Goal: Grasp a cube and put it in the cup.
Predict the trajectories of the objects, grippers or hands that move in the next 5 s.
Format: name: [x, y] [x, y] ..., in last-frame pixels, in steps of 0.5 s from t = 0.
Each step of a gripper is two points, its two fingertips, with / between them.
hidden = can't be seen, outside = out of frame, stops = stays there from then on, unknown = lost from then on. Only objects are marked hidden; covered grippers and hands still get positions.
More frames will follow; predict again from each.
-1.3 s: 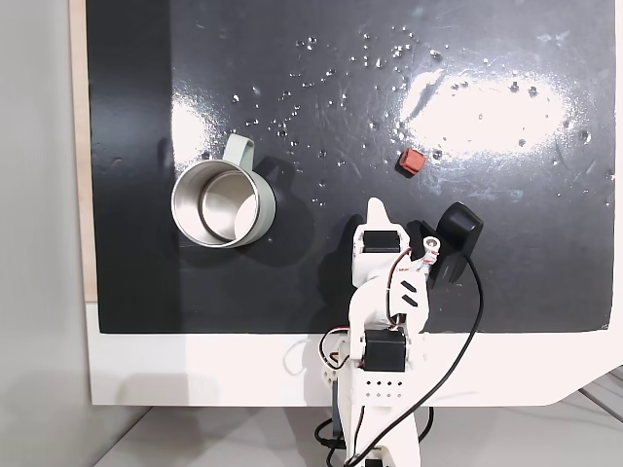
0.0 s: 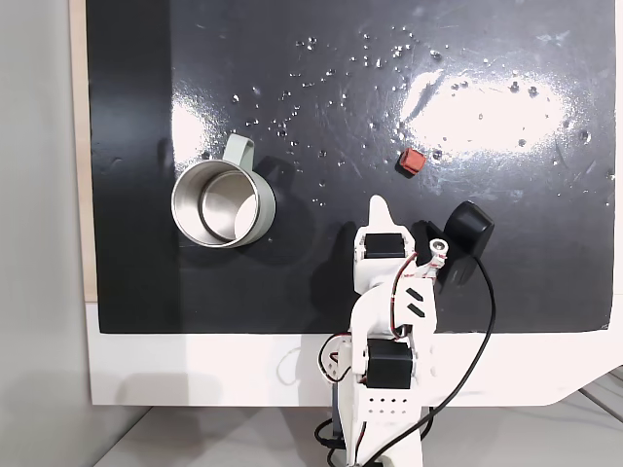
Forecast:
gripper: [382, 201]/[382, 201] [424, 177]/[424, 177] [441, 153]/[441, 153] [442, 155]/[442, 155] [422, 152]/[422, 152] [421, 160]/[425, 132] [420, 167]/[425, 137] [420, 177]/[425, 149] [414, 183]/[418, 154] [413, 176]/[416, 155] [411, 176]/[412, 163]

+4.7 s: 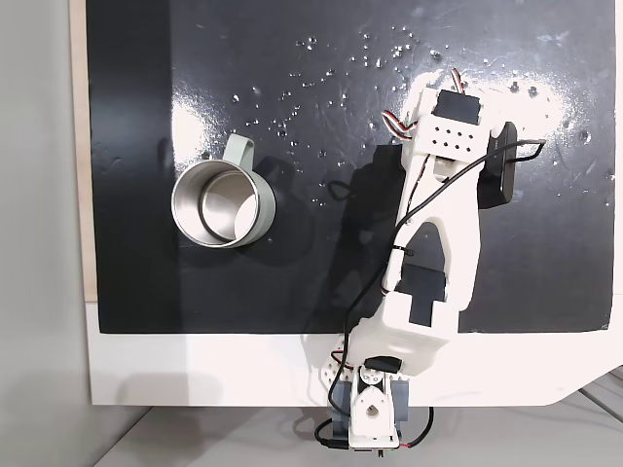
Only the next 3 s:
gripper: [412, 176]/[414, 162] [406, 175]/[407, 162] [394, 172]/[395, 156] [396, 178]/[397, 160] [307, 185]/[302, 168] [241, 202]/[232, 188] [233, 205]/[223, 192]

